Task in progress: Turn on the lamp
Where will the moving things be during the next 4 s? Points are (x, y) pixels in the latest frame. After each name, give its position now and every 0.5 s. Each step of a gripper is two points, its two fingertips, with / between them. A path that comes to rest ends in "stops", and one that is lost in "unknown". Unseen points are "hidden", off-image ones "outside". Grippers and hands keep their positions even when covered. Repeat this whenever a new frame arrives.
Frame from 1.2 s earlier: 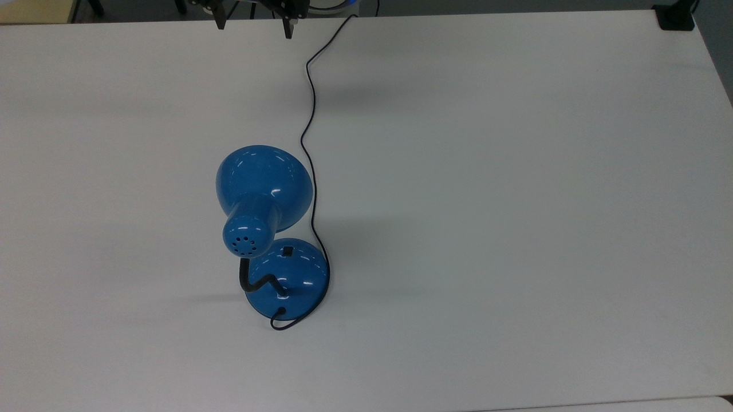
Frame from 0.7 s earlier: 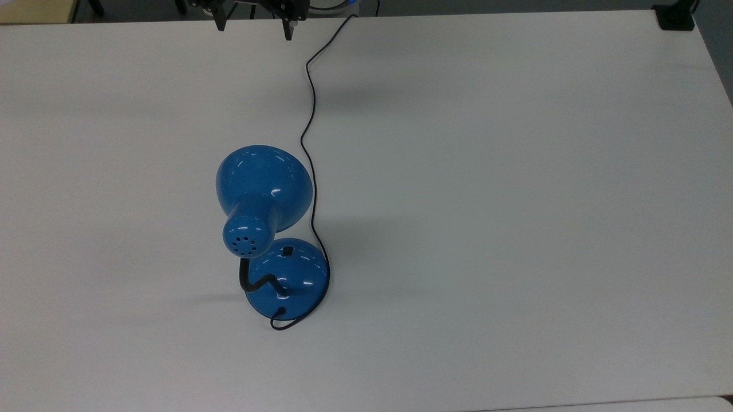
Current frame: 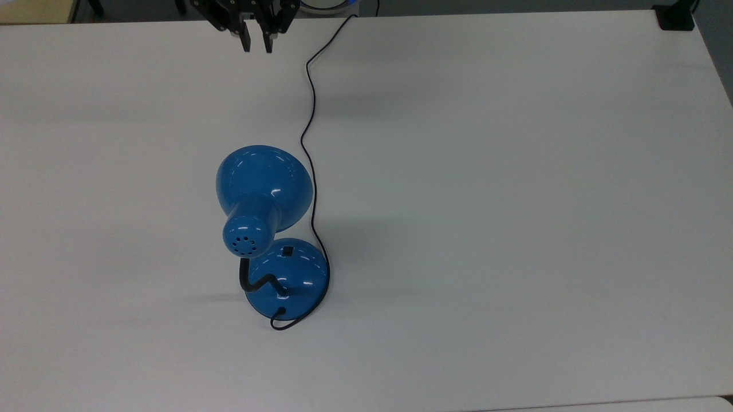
gripper: (249, 50)/(269, 50) (259, 126)/(260, 126) (267, 201)/(268, 201) (282, 238)/(283, 238) (288, 253)/(289, 253) (294, 258)/(295, 258) (294, 261)/(295, 261) (295, 265)/(295, 265) (291, 189)/(292, 188)

